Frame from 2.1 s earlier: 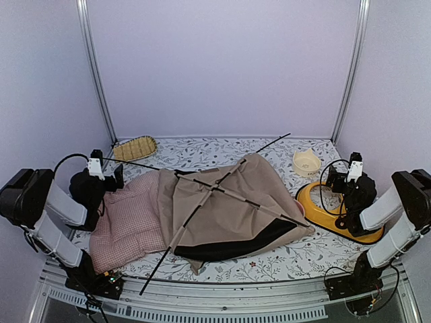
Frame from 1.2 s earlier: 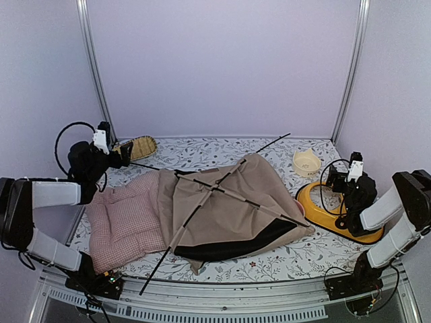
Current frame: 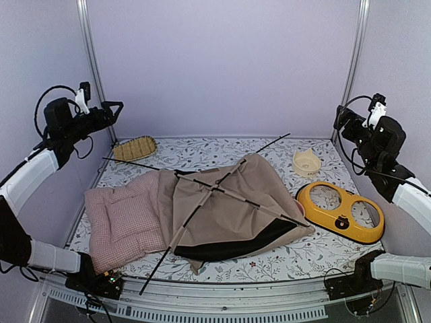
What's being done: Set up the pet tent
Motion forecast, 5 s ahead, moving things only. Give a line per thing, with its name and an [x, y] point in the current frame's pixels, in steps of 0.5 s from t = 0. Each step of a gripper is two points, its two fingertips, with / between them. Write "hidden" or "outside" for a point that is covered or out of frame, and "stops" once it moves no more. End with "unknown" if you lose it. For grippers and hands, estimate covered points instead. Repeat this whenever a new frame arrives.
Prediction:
robot's left gripper: [105, 111]/[121, 105] [120, 120]/[138, 117] [150, 133]/[169, 138] [161, 148]/[180, 156] [171, 145]/[188, 152] [167, 153]/[185, 166] [152, 148]/[169, 164] [152, 154]/[165, 174] [155, 157]/[165, 179] [162, 169]/[169, 190] [166, 171]/[171, 189]
robot's right gripper: [338, 107]/[361, 119] [320, 117]/[341, 127] [269, 155]/[292, 158] [261, 203]/[285, 203] [260, 211]/[282, 213] [257, 203]/[281, 203] [266, 191]/[289, 190] [269, 184]/[292, 182] [271, 179]/[293, 178] stops

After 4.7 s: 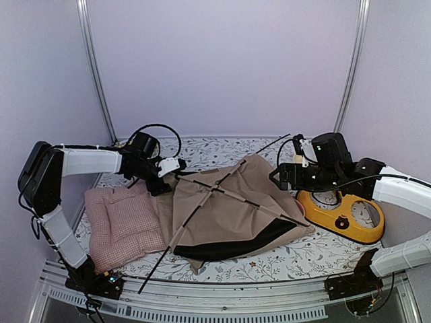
beige fabric pet tent with black poles: [227, 210] [227, 210] [227, 210] [227, 210] [227, 210] [227, 210] [227, 210] [228, 209] [232, 205] [234, 193] [238, 182]
robot's left gripper: [164, 172]/[170, 191] [167, 171]/[172, 188] [168, 170]/[173, 186] [169, 172]/[173, 184] [171, 175]/[173, 182] [172, 177]/[172, 180] [170, 171]/[173, 184] [175, 168]/[178, 179] [180, 175]/[180, 178] [179, 159]/[179, 162] [179, 141]/[179, 144]
robot's right gripper: [271, 176]/[293, 176] [271, 176]/[293, 176] [271, 176]/[294, 176] [271, 175]/[294, 176] [271, 175]/[294, 176] [271, 175]/[294, 176] [271, 175]/[294, 176] [271, 175]/[294, 176] [272, 178]/[294, 179] [272, 174]/[294, 176] [272, 131]/[295, 134]

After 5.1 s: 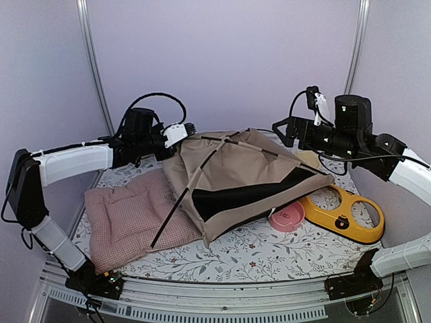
beige fabric pet tent with black poles: [240, 180] [245, 173] [253, 157] [259, 130] [261, 101] [252, 76] [262, 95] [267, 89] [271, 74] [270, 53] [263, 33]
robot's left gripper: [179, 138]/[180, 140] [179, 135]/[180, 137] [183, 116]/[184, 118] [177, 104]/[179, 106] [165, 85]/[167, 86] [148, 67]/[151, 68] [163, 81]/[166, 82] [170, 82]/[172, 83] [178, 89]/[181, 90] [191, 87]/[194, 88] [197, 65]/[200, 65]
robot's right gripper: [274, 126]/[297, 129] [278, 116]/[302, 119] [296, 81]/[317, 83] [319, 68]/[334, 66] [325, 98]/[330, 80] [296, 133]/[302, 117] [302, 133]/[303, 121] [292, 134]/[294, 134] [296, 113]/[296, 113] [303, 69]/[303, 69] [292, 36]/[308, 38]

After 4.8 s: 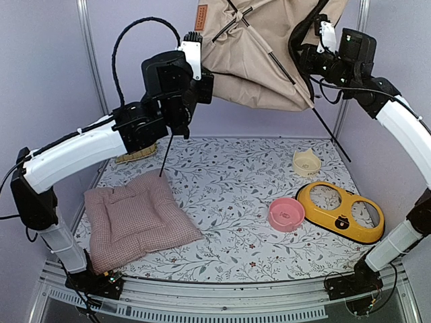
beige fabric pet tent with black poles: [263, 36] [261, 28] [245, 18] [240, 16] [240, 16] [241, 18] [245, 21] [217, 21] [200, 24] [201, 31] [203, 37]
robot's left gripper: [195, 70]/[198, 71] [199, 68]/[202, 68] [194, 69]/[197, 68] [191, 69]/[193, 68] [192, 70]/[194, 69] [194, 71]/[196, 71] [193, 70]/[195, 70] [179, 72]/[180, 71] [177, 76]/[178, 75] [173, 83]/[175, 82] [170, 83]/[172, 83]
robot's right gripper: [293, 50]/[299, 51] [293, 29]/[322, 31] [320, 23]/[344, 23] [301, 61]/[311, 49] [321, 54]/[336, 42] [316, 81]/[305, 48] [222, 153]/[243, 135] [213, 151]/[241, 143] [197, 180]/[220, 171] [183, 183]/[201, 175] [186, 180]/[197, 174]

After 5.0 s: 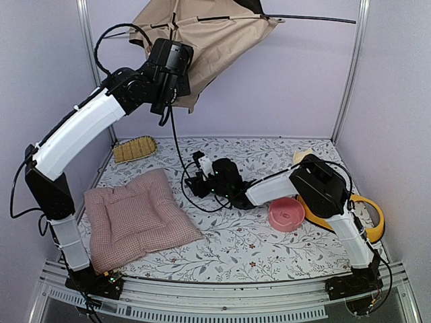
beige fabric pet tent with black poles: [203, 38] [203, 38] [201, 38] [208, 56] [212, 71] [215, 88] [211, 93] [207, 95] [206, 90] [205, 84] [207, 81]
robot's left gripper: [170, 83]/[172, 82] [170, 82]/[172, 82] [169, 79]/[171, 78] [173, 91]/[175, 91] [177, 114]/[179, 114] [181, 128]/[183, 128] [180, 137]/[183, 137] [177, 133]/[196, 132] [163, 131]/[192, 130] [144, 155]/[167, 157] [160, 175]/[180, 185]
robot's right gripper: [186, 181]/[197, 175] [183, 179]/[193, 173] [190, 177]/[191, 176] [194, 214]/[195, 213] [201, 242]/[202, 241] [205, 257]/[206, 257] [209, 266]/[210, 265] [200, 253]/[201, 252] [189, 241]/[190, 240] [188, 235]/[188, 234] [186, 231]/[186, 230]

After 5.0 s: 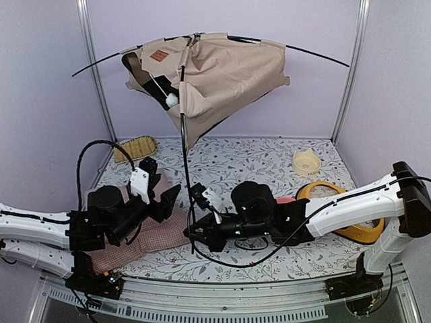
beige fabric pet tent with black poles: [207, 81] [205, 78] [206, 77] [206, 76] [207, 76] [207, 75] [207, 74] [207, 73] [207, 74] [198, 125] [192, 151]
robot's left gripper: [161, 176]/[180, 186] [170, 164]/[186, 173] [174, 155]/[187, 163] [178, 150]/[189, 157] [183, 147]/[190, 152] [184, 147]/[187, 149] [182, 145]/[188, 149] [183, 143]/[189, 147] [188, 148]/[189, 148] [192, 213]/[192, 213] [181, 222]/[181, 222]
robot's right gripper: [186, 231]/[186, 230] [183, 228]/[184, 227] [183, 226]/[184, 225] [184, 227]/[185, 227] [184, 227]/[185, 227] [184, 226]/[185, 225] [184, 226]/[185, 225] [184, 226]/[185, 225] [184, 228]/[185, 227] [193, 255]/[194, 255] [177, 245]/[177, 244]

